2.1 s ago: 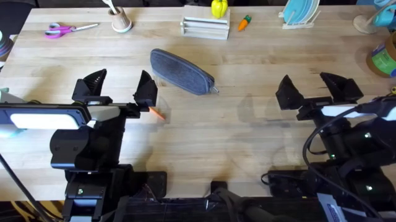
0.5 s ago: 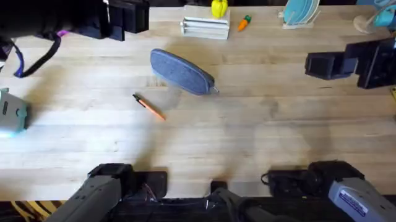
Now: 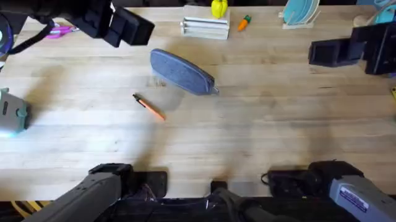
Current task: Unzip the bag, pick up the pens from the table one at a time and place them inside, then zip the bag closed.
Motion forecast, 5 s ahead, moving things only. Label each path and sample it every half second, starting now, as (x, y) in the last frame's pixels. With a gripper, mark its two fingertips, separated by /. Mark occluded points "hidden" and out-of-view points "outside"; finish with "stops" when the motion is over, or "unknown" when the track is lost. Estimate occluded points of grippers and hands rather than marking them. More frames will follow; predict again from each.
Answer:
robot's left gripper: outside/(146, 24) (114, 4)/(137, 46) (124, 19)/(135, 54) (140, 27)/(147, 56) (152, 35)/(157, 61) (162, 39)/(165, 64) (158, 39)/(162, 63) (159, 42)/(163, 65) (161, 49)/(163, 61) (162, 55)/(162, 56) (162, 55)/(162, 56)
robot's right gripper: (314, 51)/(357, 46) (314, 51)/(357, 46) (314, 50)/(357, 46) (314, 49)/(357, 44) (314, 48)/(358, 44) (314, 48)/(358, 44) (314, 48)/(358, 44) (314, 48)/(358, 44) (314, 48)/(358, 44) (311, 50)/(352, 47) (258, 65)/(284, 64)

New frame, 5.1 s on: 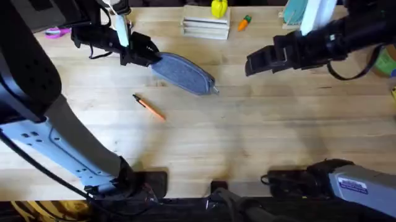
robot's right gripper: (249, 70)/(274, 68) (234, 79)/(257, 75) (225, 85)/(247, 83) (214, 78)/(233, 85) (207, 72)/(223, 83) (195, 73)/(209, 85) (200, 68)/(212, 83) (191, 49)/(201, 67) (183, 52)/(195, 69) (197, 58)/(223, 64) (186, 78)/(214, 76)

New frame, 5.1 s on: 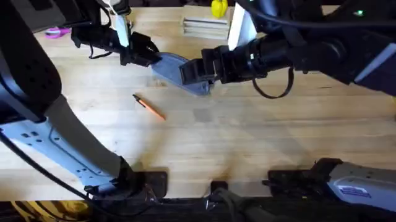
robot's right gripper: (186, 78)/(215, 76) (189, 79)/(216, 82) (187, 77)/(212, 84) (190, 77)/(209, 84) (193, 81)/(209, 87) (201, 81)/(207, 84) (205, 83)/(205, 83) (196, 65)/(196, 65) (194, 60)/(194, 60) (188, 53)/(188, 53) (162, 44)/(162, 44)

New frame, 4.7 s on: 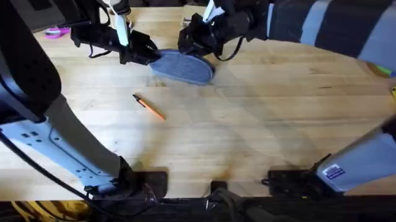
robot's left gripper: (162, 54)/(162, 54) (161, 54)/(161, 54) (158, 54)/(158, 54) (158, 54)/(158, 54) (158, 54)/(158, 54) (160, 41)/(164, 65) (133, 28)/(142, 52) (125, 32)/(133, 58) stops
robot's right gripper: (183, 49)/(183, 49) (155, 45)/(155, 45) (148, 42)/(148, 42) (142, 27)/(170, 33) (174, 10)/(203, 3) (180, 20)/(207, 9) (191, 25)/(191, 25) (177, 54)/(177, 54) (175, 50)/(175, 50) (177, 53)/(177, 53) (178, 59)/(178, 59)

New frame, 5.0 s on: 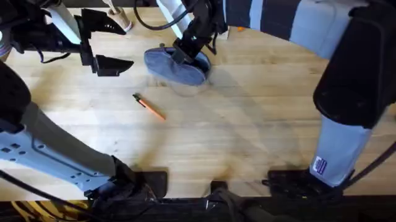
orange pen: (149, 107) (149, 107) (149, 107) (149, 107) (149, 107) (149, 107) (149, 107) (150, 104) (152, 97) (154, 91) (174, 49)
robot's left gripper: (125, 32)/(133, 59) (125, 32)/(133, 59) (125, 32)/(133, 59) (125, 32)/(133, 58) (125, 38)/(132, 64) (119, 38)/(123, 68) (116, 41)/(119, 71) (116, 50)/(119, 77) (110, 52)/(114, 79) (109, 52)/(113, 79) (117, 51)/(119, 78)
robot's right gripper: (178, 59)/(178, 59) (172, 68)/(181, 57) (169, 72)/(184, 54) (166, 49)/(184, 26) (190, 42)/(211, 17) (161, 69)/(183, 48) (139, 108)/(160, 85) (144, 127)/(162, 105) (152, 117)/(158, 109) (163, 106)/(164, 106) (184, 47)/(184, 47)

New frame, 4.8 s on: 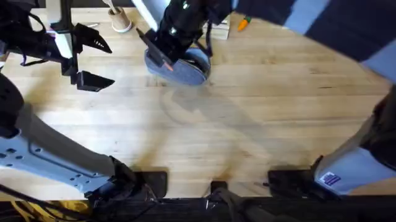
orange pen: (155, 50) (203, 47) (202, 62) (194, 59) (186, 60) (185, 61) stops
robot's left gripper: (112, 52)/(115, 78) (127, 48)/(128, 76) (141, 43)/(140, 71) (142, 38)/(144, 66) stops
robot's right gripper: (162, 59)/(162, 58) (211, 52)/(211, 52) (211, 63)/(211, 63) (202, 61)/(202, 61) (189, 56)/(189, 56) (182, 70)/(192, 48) (178, 61)/(194, 42) (156, 25)/(184, 23) (150, 47)/(175, 51) (144, 41)/(163, 46) (148, 43)/(155, 45)

